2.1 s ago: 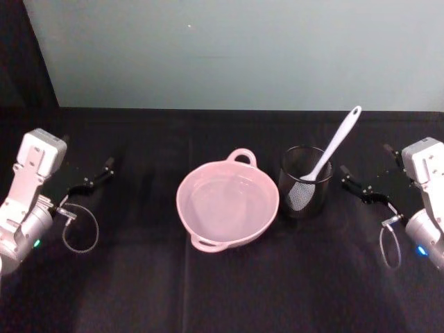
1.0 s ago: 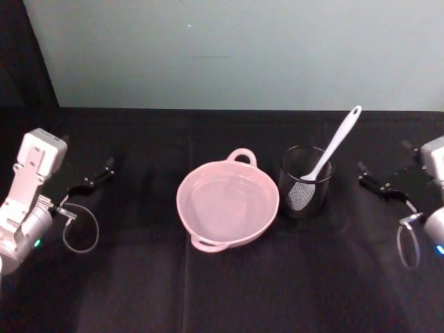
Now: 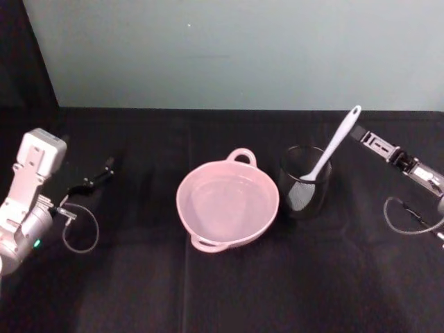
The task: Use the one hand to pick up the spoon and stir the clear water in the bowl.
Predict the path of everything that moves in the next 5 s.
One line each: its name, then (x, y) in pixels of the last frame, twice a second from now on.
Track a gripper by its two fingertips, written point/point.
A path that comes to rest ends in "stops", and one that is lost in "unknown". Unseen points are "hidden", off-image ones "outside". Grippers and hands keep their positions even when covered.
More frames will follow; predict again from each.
white silicone spatula spoon: (324, 160) (324, 160) (324, 160) (323, 160) (322, 160) (331, 134) (317, 90) (276, 120) (239, 166) (214, 174) (208, 175)
robot's right gripper: (355, 133)/(375, 146) (332, 128)/(354, 137) (329, 127)/(351, 135) (333, 129)/(347, 133) (340, 131)/(344, 132) (350, 110)/(354, 110) (335, 51)/(339, 48) (257, 97)/(261, 93) (243, 145)/(246, 141) (212, 160)/(215, 156) (227, 130)/(231, 126)

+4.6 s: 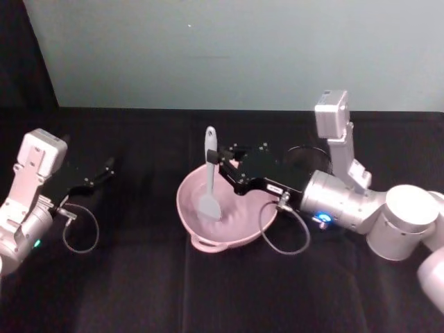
white silicone spatula spoon: (210, 176) (208, 175) (206, 174) (204, 173) (234, 143) (240, 167) (220, 170) (221, 167) (239, 174) (225, 172) (221, 155)
robot's right gripper: (209, 156)/(212, 152) (233, 129)/(237, 125) (244, 158)/(248, 154) (205, 151)/(209, 147) (235, 121)/(239, 117) (251, 147)/(255, 143) (211, 153)/(215, 149) (231, 125)/(235, 121) (249, 143)/(254, 140) (210, 165)/(214, 161) (222, 132)/(226, 129)

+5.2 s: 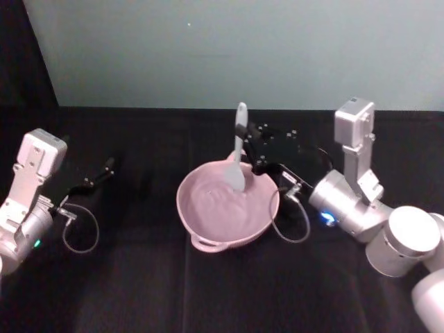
white silicone spatula spoon: (238, 151) (244, 178) (207, 179) (232, 151) (248, 171) (213, 177) (219, 156) (245, 159) (228, 178) (209, 169) (236, 163)
robot's right gripper: (237, 130)/(242, 126) (245, 157)/(249, 153) (208, 157)/(212, 153) (230, 130)/(235, 127) (250, 149)/(255, 145) (212, 160)/(217, 156) (214, 135)/(219, 132) (249, 133)/(254, 130) (225, 163)/(229, 160) (205, 142)/(210, 139) (242, 125)/(246, 122)

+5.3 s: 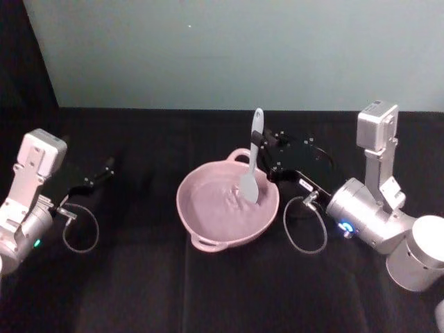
white silicone spatula spoon: (253, 159) (221, 186) (210, 163) (233, 162) (226, 177) (220, 170) (235, 155) (261, 145) (307, 115) (332, 120) (323, 142)
robot's right gripper: (254, 136)/(258, 133) (223, 163)/(227, 160) (203, 142)/(208, 138) (238, 131)/(243, 128) (231, 163)/(236, 159) (206, 147)/(210, 144) (238, 131)/(242, 128) (264, 123)/(269, 120) (325, 78)/(329, 78) (362, 84)/(366, 84) (342, 113)/(345, 113)

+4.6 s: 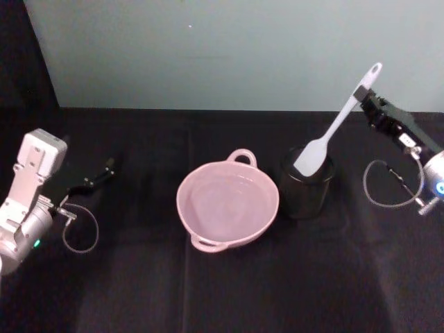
white silicone spatula spoon: (335, 123) (321, 147) (318, 154) stops
robot's right gripper: (358, 91)/(361, 91) (340, 116)/(343, 117) (335, 126)/(338, 126) (332, 128)/(336, 129) (332, 126)/(335, 126) (331, 124)/(334, 124) (330, 125)/(333, 125) (324, 123)/(336, 124) (318, 124)/(340, 124) (322, 141)/(355, 125) (353, 154)/(393, 133)

